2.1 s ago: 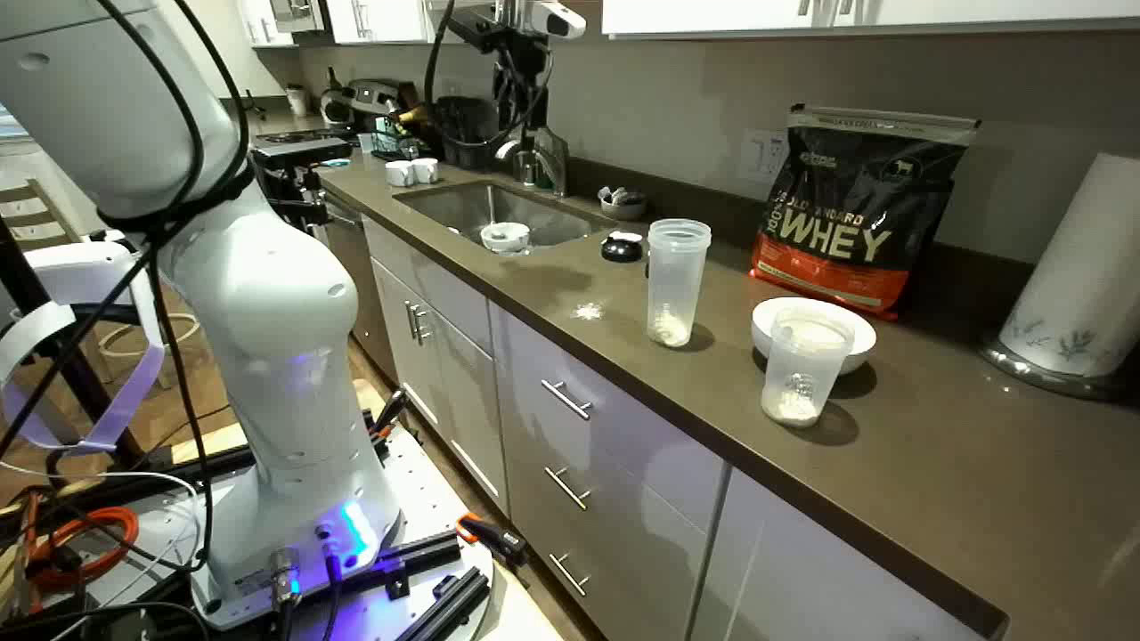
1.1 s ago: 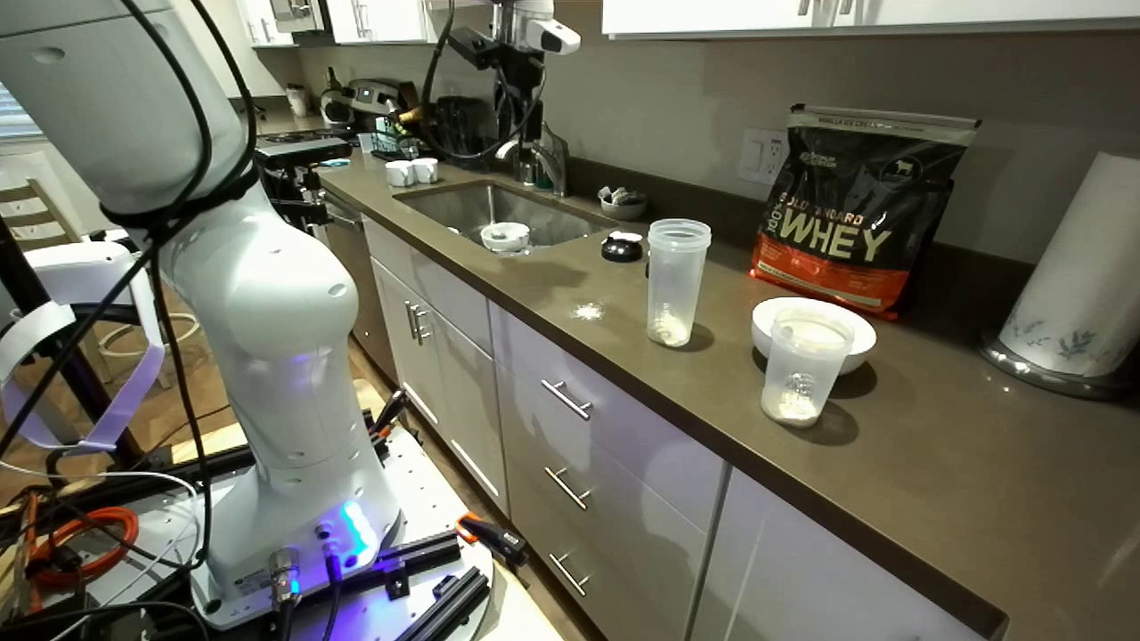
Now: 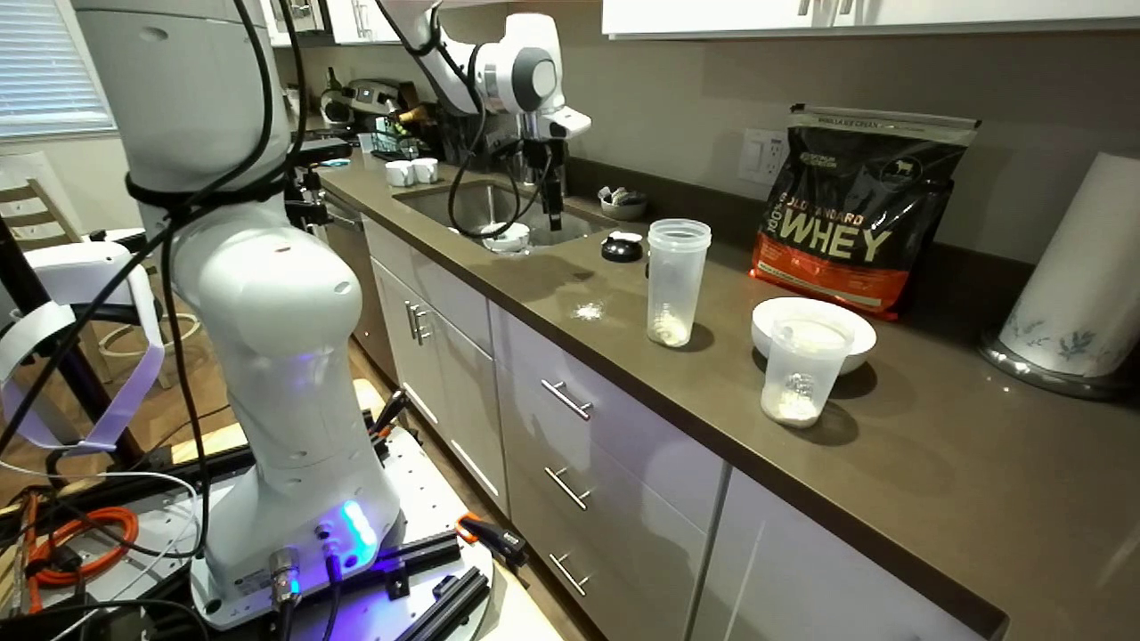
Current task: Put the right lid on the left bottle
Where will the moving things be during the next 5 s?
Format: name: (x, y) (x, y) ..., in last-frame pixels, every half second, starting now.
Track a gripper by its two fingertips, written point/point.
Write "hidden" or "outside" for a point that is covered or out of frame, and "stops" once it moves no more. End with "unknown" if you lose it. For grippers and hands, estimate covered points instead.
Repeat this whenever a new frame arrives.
gripper: (556, 229)/(550, 213) (592, 236)/(589, 221) (622, 235)/(619, 219) (632, 242)/(631, 227) (642, 245)/(645, 230) (642, 252)/(651, 239) (648, 256)/(658, 245) (651, 258)/(662, 247) (654, 263)/(662, 254) stops

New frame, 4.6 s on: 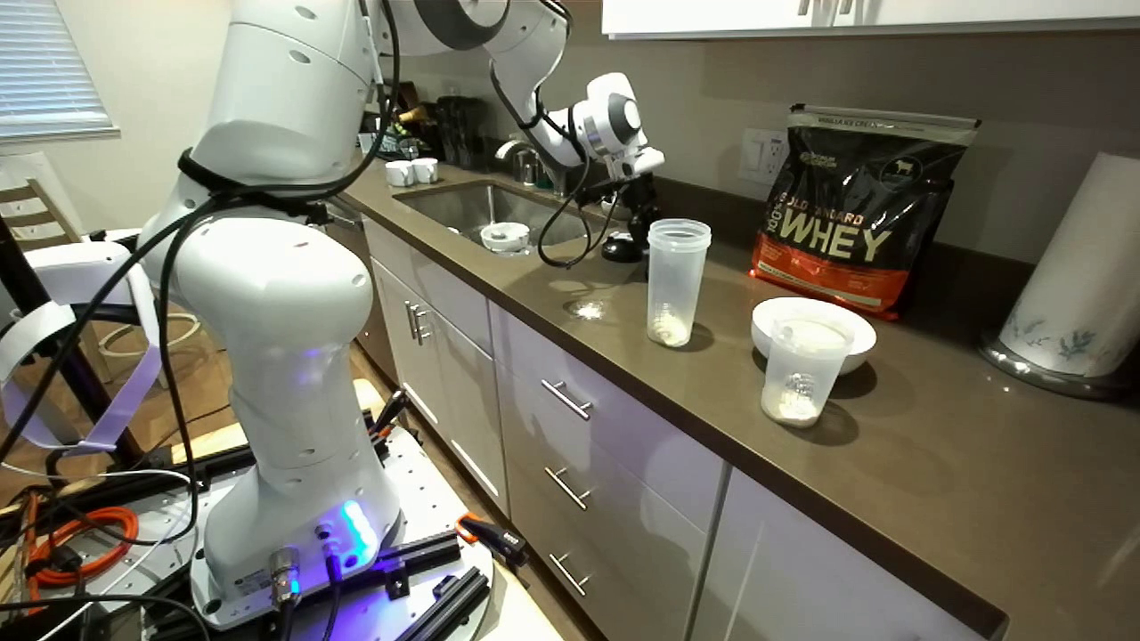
black shaker lid with white flip cap: (666, 262) (658, 259) (648, 253) (629, 230) (611, 208) (602, 185) (617, 171) (635, 174) (644, 186) (649, 194) (656, 199)
gripper: (655, 264)/(662, 257) (654, 262)/(659, 257) (634, 247)/(639, 242) (602, 232)/(607, 227) (584, 203)/(590, 198) (585, 172)/(592, 168) (601, 157)/(610, 154) (619, 159)/(630, 157) (629, 174)/(640, 172) (628, 184)/(641, 182) (634, 196)/(648, 194)

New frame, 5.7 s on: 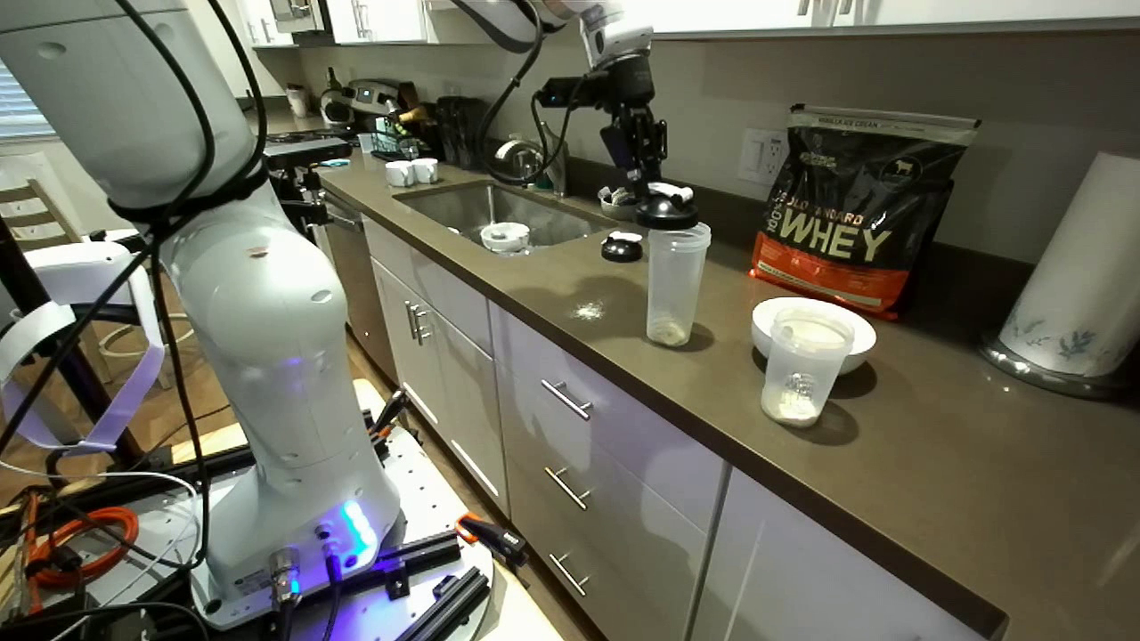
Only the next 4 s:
gripper: (646, 195)/(658, 192) (656, 202)/(668, 199) (661, 209)/(673, 205) (661, 209)/(674, 205) (652, 197)/(678, 189) (610, 166)/(636, 155) (572, 139)/(584, 128) (560, 121)/(554, 108) unknown

